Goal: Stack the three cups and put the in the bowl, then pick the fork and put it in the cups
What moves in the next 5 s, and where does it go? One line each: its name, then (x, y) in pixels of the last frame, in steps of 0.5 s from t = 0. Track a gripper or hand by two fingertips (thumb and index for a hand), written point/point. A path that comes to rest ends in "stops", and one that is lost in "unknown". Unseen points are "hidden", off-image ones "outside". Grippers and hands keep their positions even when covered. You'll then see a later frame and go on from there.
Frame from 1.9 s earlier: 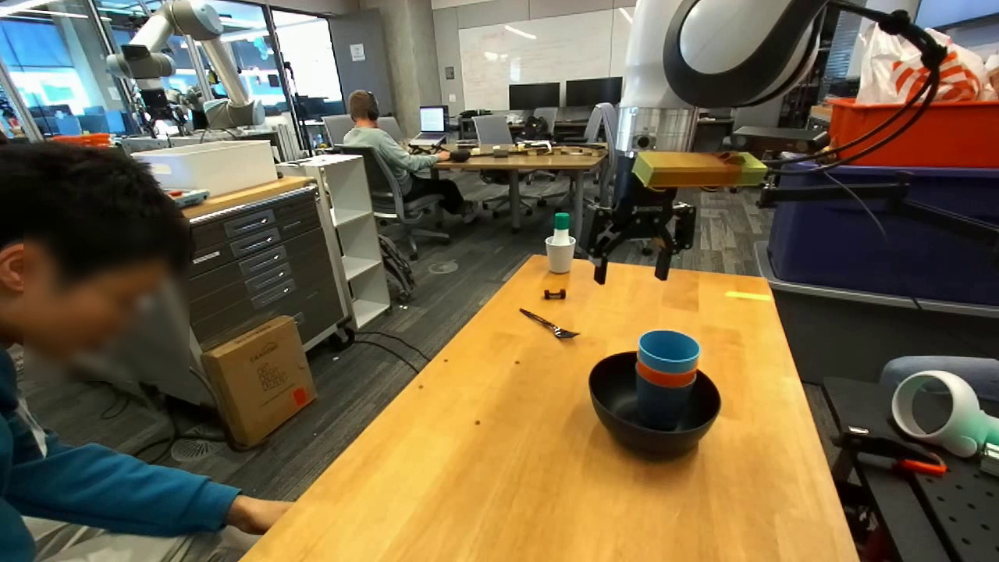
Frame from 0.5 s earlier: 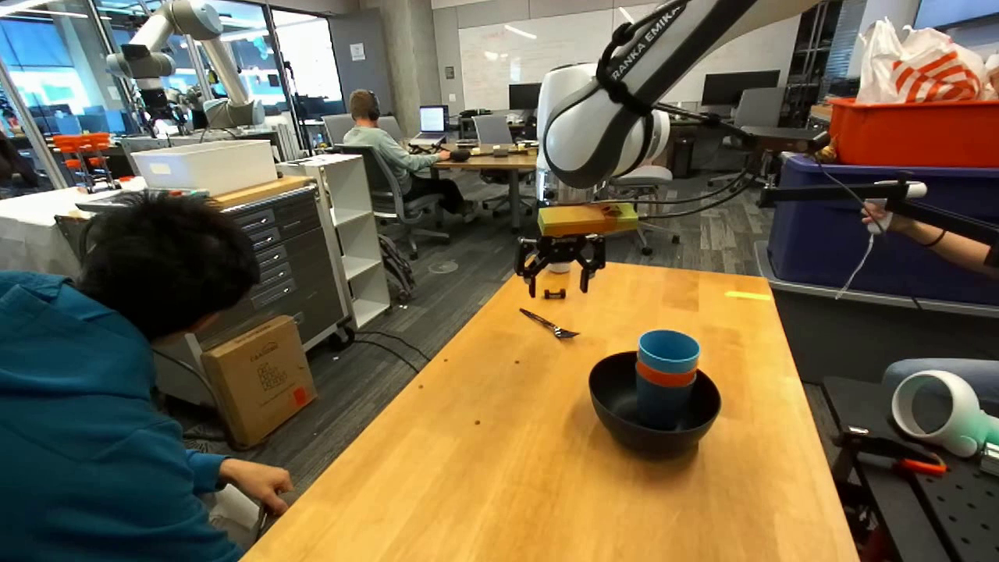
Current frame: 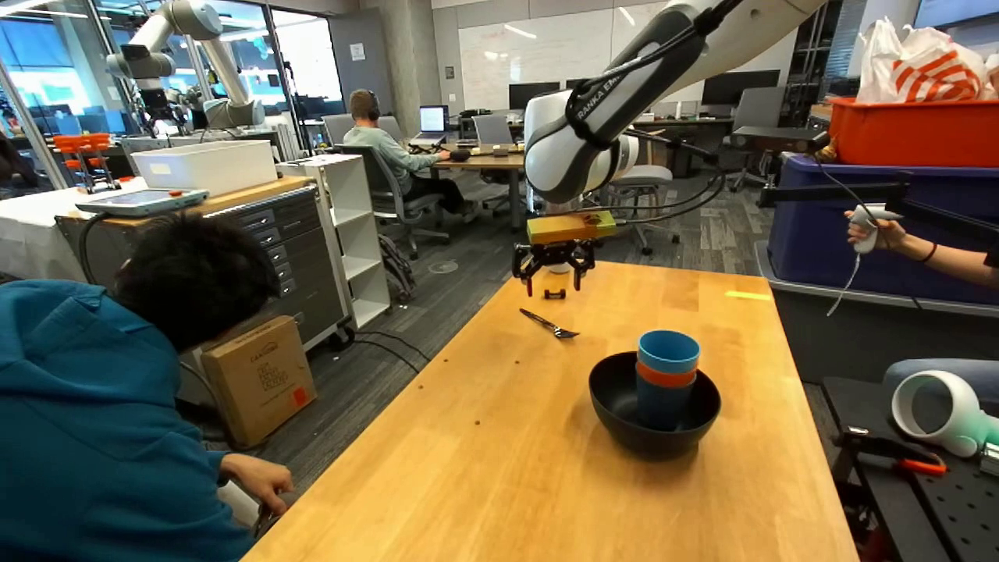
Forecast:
metal fork: (549, 325) (549, 325) (550, 326) (551, 327) (550, 325) (542, 308) (535, 287) (551, 293) (585, 304) (606, 313) (598, 300)
human hand on the left: (283, 509)/(290, 492) (283, 510)/(292, 493) (284, 510)/(295, 496) (217, 457)/(230, 458) outside outside outside outside outside (128, 465)/(125, 479) (209, 557)/(233, 534)
human hand on the right: (860, 211)/(846, 215) (857, 228)/(842, 232) (864, 228)/(848, 234) (870, 226)/(855, 233) (889, 209)/(871, 217) (936, 176)/(917, 182) (966, 156)/(947, 162) outside outside outside outside
gripper: (577, 289)/(533, 295) (576, 310)/(535, 318) (567, 323)/(536, 329) (557, 327)/(549, 328) (557, 326)/(552, 327) (547, 310)/(542, 310) (537, 287)/(531, 288) (551, 291)/(545, 292) (582, 301)/(576, 303) (610, 318)/(605, 319) (596, 302)/(590, 302)

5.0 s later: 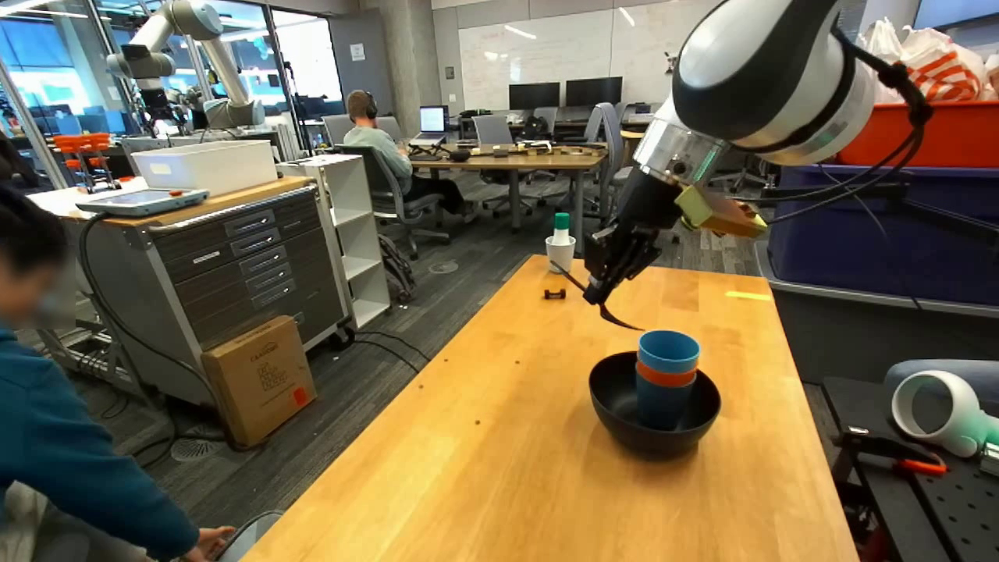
metal fork: (598, 300) (605, 250) (637, 228) (671, 244) (673, 278) (649, 308) (635, 322) (642, 341) (646, 351) stops
human hand on the left: (209, 557)/(233, 534) (250, 525)/(265, 481) outside (28, 415)/(50, 421) outside outside outside outside outside outside outside
gripper: (596, 302)/(590, 302) (599, 245)/(594, 244) (627, 211)/(623, 210) (674, 244)/(671, 244) (665, 282)/(663, 282) (643, 325)/(642, 325) (637, 337)/(636, 337) (636, 334)/(634, 333) (644, 328)/(638, 326) (671, 339)/(655, 339) (646, 308)/(621, 293)

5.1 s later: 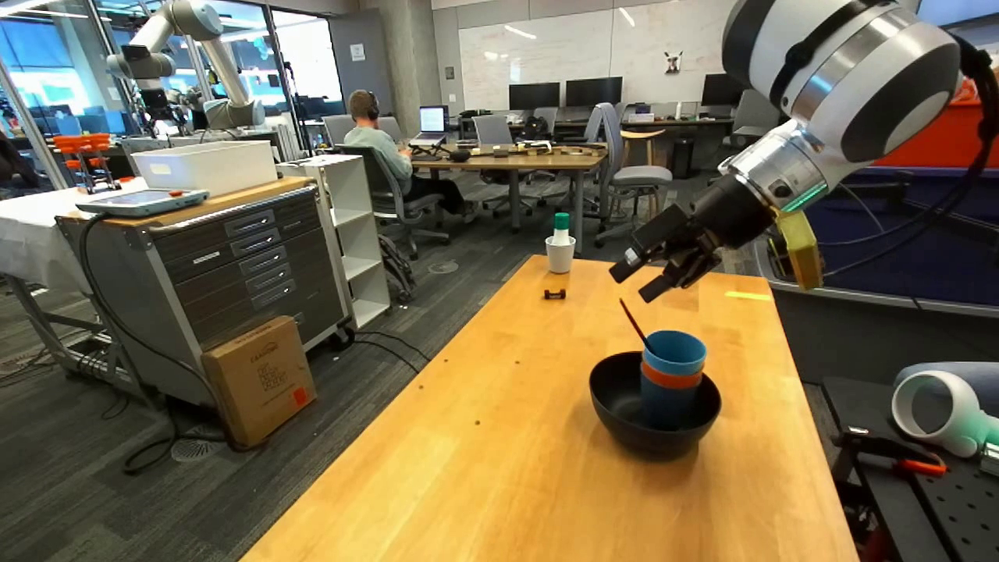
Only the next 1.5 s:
gripper: (643, 299)/(616, 281) (657, 306)/(625, 296) (682, 331)/(647, 335) (707, 260)/(671, 263)

